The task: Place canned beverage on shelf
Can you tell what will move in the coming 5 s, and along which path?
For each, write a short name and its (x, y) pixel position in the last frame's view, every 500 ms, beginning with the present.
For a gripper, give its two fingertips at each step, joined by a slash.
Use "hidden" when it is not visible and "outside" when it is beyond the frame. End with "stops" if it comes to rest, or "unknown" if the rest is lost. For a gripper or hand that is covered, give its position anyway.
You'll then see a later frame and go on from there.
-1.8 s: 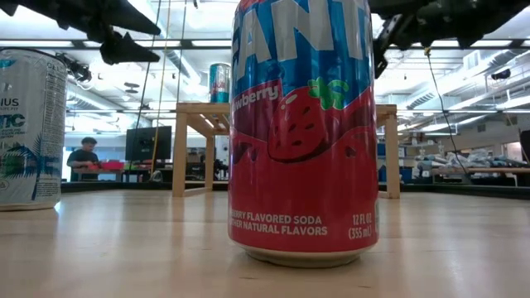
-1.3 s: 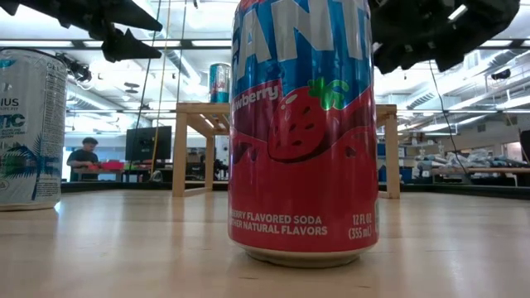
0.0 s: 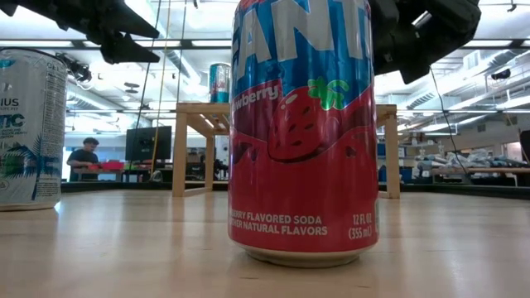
blue Red Bull can: hidden hidden hidden hidden (234, 66) (226, 42) (218, 33) (204, 55) (207, 66) (212, 70) (213, 71)
robot's left gripper: (159, 59)/(159, 36) (160, 59)/(158, 36) (160, 59)/(158, 35) (159, 60)/(157, 38) (159, 60)/(157, 38) (159, 60)/(157, 38) (159, 60)/(157, 38) (157, 63)/(155, 42) (156, 65)/(154, 45) stops
robot's right gripper: (259, 37)/(244, 84) (264, 81)/(260, 117) (263, 88)/(262, 120) (259, 90)/(259, 114) (221, 34)/(224, 60) (212, 6)/(217, 24) outside/(221, 10) (193, 18)/(199, 34) (196, 40)/(203, 55) (199, 43)/(207, 59) (198, 40)/(207, 58)

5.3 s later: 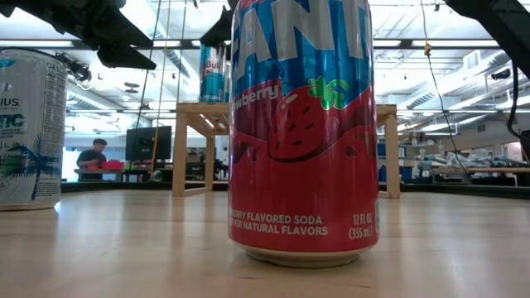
robot's left gripper: (155, 67)/(153, 46) (154, 69)/(151, 50) (155, 68)/(151, 51) (154, 69)/(151, 50) (154, 69)/(152, 50) (158, 61)/(156, 40) (143, 84)/(146, 51) (143, 83)/(146, 52) (153, 73)/(156, 40) (149, 48)/(139, 10) (124, 24)/outside
robot's right gripper: (198, 32)/(208, 51) (206, 4)/(215, 26) (221, 9)/(228, 33) outside/(237, 21) (233, 0)/(238, 21) (236, 3)/(239, 22) (237, 5)/(239, 22) (237, 5)/(239, 22) (237, 5)/(238, 22) (236, 5)/(239, 22) (237, 5)/(242, 26)

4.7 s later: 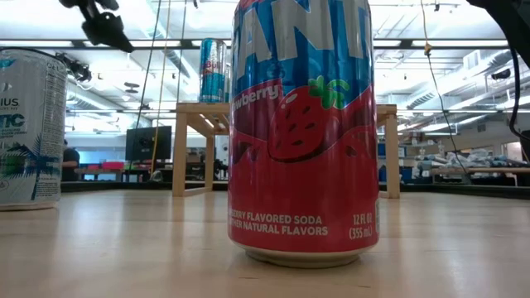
green Sprite can: hidden hidden hidden hidden hidden hidden hidden hidden (43, 31) (121, 25) (178, 23)
robot's left gripper: (132, 50)/(118, 10) (100, 22)/outside (8, 25)/outside outside outside outside outside outside outside (141, 10)/outside (182, 19)/outside
robot's right gripper: (236, 4)/(240, 24) (237, 5)/(242, 26) (237, 4)/(242, 26) (239, 0)/(246, 27) outside/(240, 14) outside outside outside outside outside outside

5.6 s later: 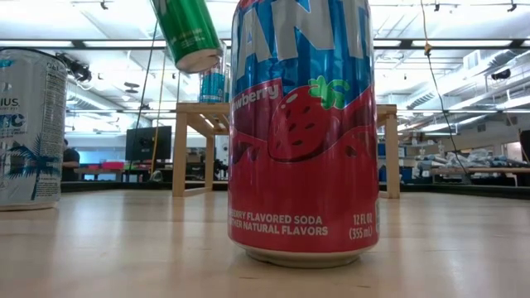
green Sprite can: (186, 25) (210, 24) (230, 11) hidden hidden hidden hidden hidden hidden hidden hidden
robot's left gripper: (187, 23)/outside (210, 23)/outside (233, 11)/outside (258, 2)/outside (262, 9)/outside (270, 2)/outside (270, 2)/outside (271, 1)/outside outside outside (278, 6)/outside
robot's right gripper: outside outside outside/(280, 4) outside/(264, 2) outside/(258, 8) outside/(254, 11) outside/(255, 7) outside/(255, 10) outside/(258, 16) (269, 13)/(266, 39) (280, 44)/(284, 61)

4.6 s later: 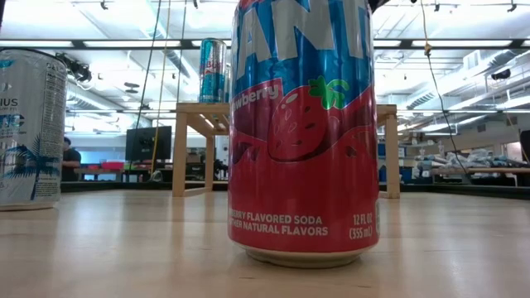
robot's left gripper: outside (279, 7)/outside outside outside outside outside outside stops
robot's right gripper: (271, 23)/(270, 46) (284, 48)/(289, 64) (285, 45)/(294, 59) (263, 25)/(274, 44) (238, 38)/(253, 52) (239, 60)/(257, 69) (233, 69)/(253, 78) (232, 74)/(253, 82) (232, 75)/(256, 83) (234, 55)/(260, 64) (244, 31)/(270, 41)

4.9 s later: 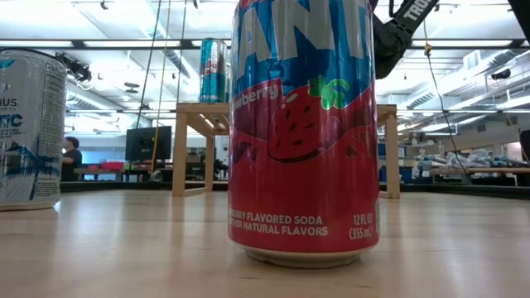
red and blue strawberry Fanta can: (303, 128) (303, 128) (303, 128) (303, 128) (303, 128) (303, 128) (303, 128) (303, 128) (303, 128) (293, 127) (296, 82)
robot's left gripper: outside outside outside outside outside outside outside (194, 4)/outside outside outside outside
robot's right gripper: (241, 40)/(267, 49) outside/(278, 5) outside outside outside outside outside outside/(273, 12) outside/(265, 53) outside/(253, 69) outside/(256, 22)

